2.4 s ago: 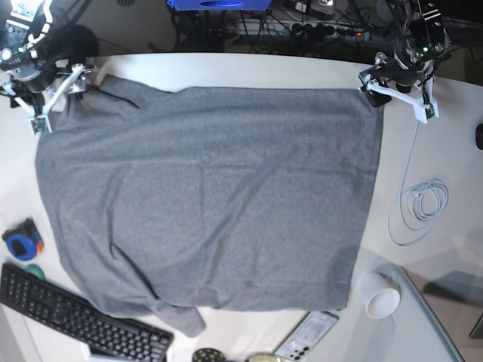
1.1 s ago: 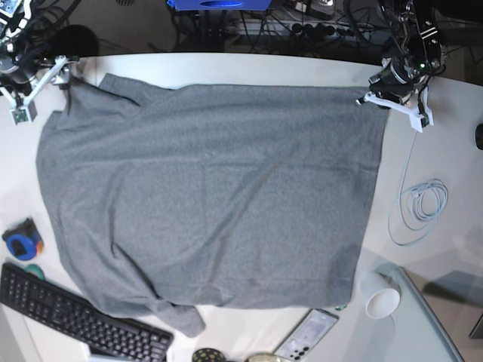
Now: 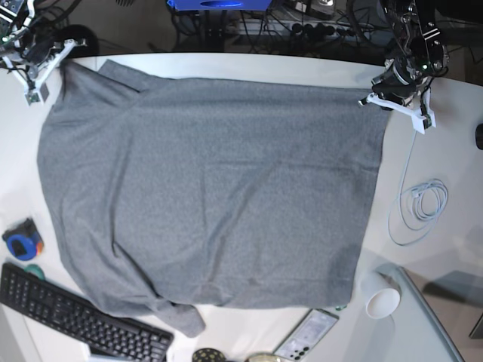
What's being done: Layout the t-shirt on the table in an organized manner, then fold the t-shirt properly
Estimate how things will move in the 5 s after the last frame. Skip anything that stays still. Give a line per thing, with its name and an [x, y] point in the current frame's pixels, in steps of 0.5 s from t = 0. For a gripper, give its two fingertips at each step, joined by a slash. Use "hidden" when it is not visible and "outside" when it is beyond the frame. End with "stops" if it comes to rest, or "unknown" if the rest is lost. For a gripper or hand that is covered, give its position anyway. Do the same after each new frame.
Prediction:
grey t-shirt: [206, 189] [210, 189] [210, 189] [210, 189] [210, 189] [210, 189] [206, 192] [202, 201] [204, 213] [204, 218] [204, 219]
robot's left gripper: [384, 105]/[383, 105] [390, 106]/[388, 107] [389, 105]/[387, 106] [389, 105]/[387, 106] [392, 111]/[390, 112] [392, 111]/[390, 112] [396, 116]/[394, 117] [387, 174]/[386, 174] [371, 190]/[369, 191] [371, 188]/[370, 189] [376, 205]/[375, 206]
robot's right gripper: [61, 67]/[60, 67] [82, 77]/[60, 82] [69, 103]/[47, 104] [62, 85]/[58, 85] [62, 89]/[43, 89] [76, 84]/[65, 83] [46, 92]/[45, 92] [66, 156]/[65, 156] [62, 198]/[61, 198] [57, 200]/[56, 200] [48, 223]/[48, 223]

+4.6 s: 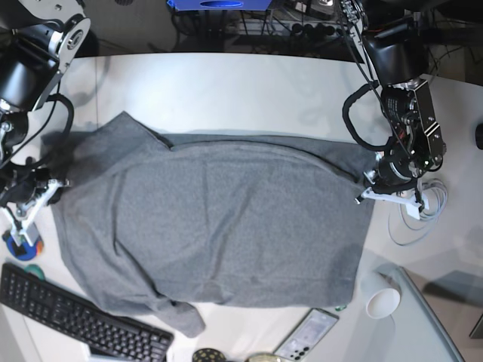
robot's left gripper: [371, 189]/[370, 190] [374, 204]/[373, 205] [370, 188]/[368, 189] [370, 184]/[369, 185] [370, 183]/[369, 184] [370, 183]/[369, 184] [370, 183]/[369, 184] [370, 183]/[369, 184] [370, 180]/[369, 181] [370, 178]/[369, 180] [370, 176]/[369, 177]
robot's right gripper: [57, 203]/[56, 203] [49, 221]/[48, 221] [74, 188]/[58, 188] [74, 181]/[56, 179] [74, 179]/[56, 175] [69, 183]/[51, 179] [68, 176]/[50, 170] stops

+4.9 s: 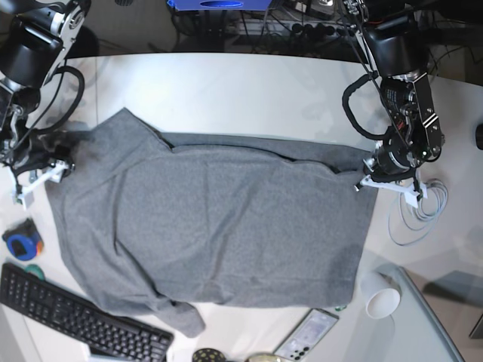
grey t-shirt: [204, 219] [204, 219] [204, 219] [205, 220] [207, 224] [209, 230] [210, 233] stops
robot's left gripper: [370, 176]/[369, 177] [371, 176]/[370, 177] [373, 176]/[372, 177] [378, 188]/[377, 189] [379, 222]/[378, 223] [380, 228]/[379, 229] [387, 227]/[385, 228] [385, 226]/[383, 227] [390, 223]/[388, 224] [383, 227]/[382, 228] [396, 234]/[377, 249]
robot's right gripper: [66, 175]/[49, 168] [70, 176]/[57, 172] [65, 178]/[65, 178] [56, 195]/[55, 195] [50, 236]/[49, 236] [50, 264]/[49, 264] [84, 277]/[84, 277] [107, 284]/[106, 284] [129, 295]/[128, 295] [124, 287]/[123, 287] [124, 288]/[101, 285]

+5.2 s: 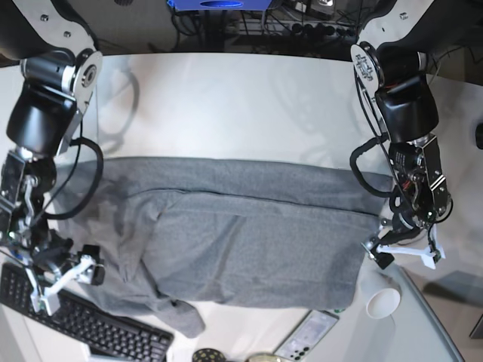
grey t-shirt: [211, 233] [211, 233] [211, 233] [211, 233] [211, 233] [211, 233] [211, 233] [209, 232] [198, 216] [191, 198] [197, 180]
robot's left gripper: [408, 232]/[378, 258] [423, 158]/[398, 185] [407, 143]/[382, 169] [400, 151]/[377, 179] [385, 172]/[366, 203] [391, 172]/[373, 203] [386, 176]/[376, 193] [370, 185]/[369, 187] [370, 200]/[369, 201] [366, 155]/[365, 156] [380, 131]/[379, 132]
robot's right gripper: [98, 284]/[72, 278] [62, 183]/[44, 167] [65, 189]/[52, 170] [62, 184]/[59, 179] [64, 180]/[63, 179] [64, 180]/[63, 179] [64, 180]/[63, 179] [60, 179]/[59, 178] [37, 177]/[37, 177] [37, 133]/[36, 132] [39, 117]/[39, 116]

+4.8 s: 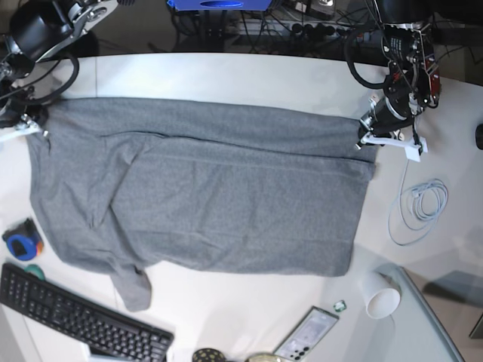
grey t-shirt: [192, 188] [204, 167] [204, 160] [205, 156] stops
robot's left gripper: [365, 141]/[364, 141] [386, 115]/[385, 116] [384, 107]/[383, 108] [384, 103]/[383, 104] [383, 98]/[378, 104] [424, 81]/[407, 110] [429, 113]/[428, 114] [388, 108]/[388, 108] stops
robot's right gripper: [38, 126]/[38, 125] [42, 112]/[41, 111] [42, 103]/[41, 102] [49, 96]/[48, 96] [56, 99]/[40, 86] [34, 100]/[16, 85] [57, 124]/[46, 123] [115, 106]/[95, 107] [118, 108]/[97, 109] [121, 114]/[107, 114] [117, 126]/[113, 126]

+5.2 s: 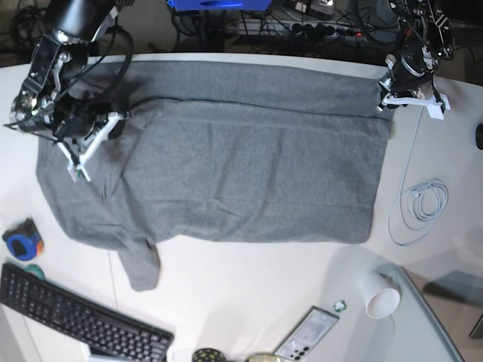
grey t-shirt: [205, 155] [205, 155] [205, 155] [205, 155] [205, 155] [206, 155] [209, 155] [211, 154] [212, 154] [214, 153] [216, 152]
robot's left gripper: [387, 105]/[387, 105] [387, 104]/[387, 104] [389, 103]/[389, 103] [404, 128]/[404, 128] [370, 187]/[370, 187] [361, 170]/[361, 170] [367, 168]/[367, 168] [368, 191]/[368, 191] [347, 115]/[346, 115] [356, 102]/[356, 102] [360, 108]/[360, 108]
robot's right gripper: [118, 138]/[114, 139] [146, 176]/[142, 177] [176, 106]/[172, 109] [95, 176]/[91, 177] [81, 220]/[63, 220] [68, 205]/[67, 205] [57, 194]/[55, 194] [51, 226]/[50, 226] [57, 218]/[55, 218] [53, 204]/[51, 204] [47, 209]/[45, 209]

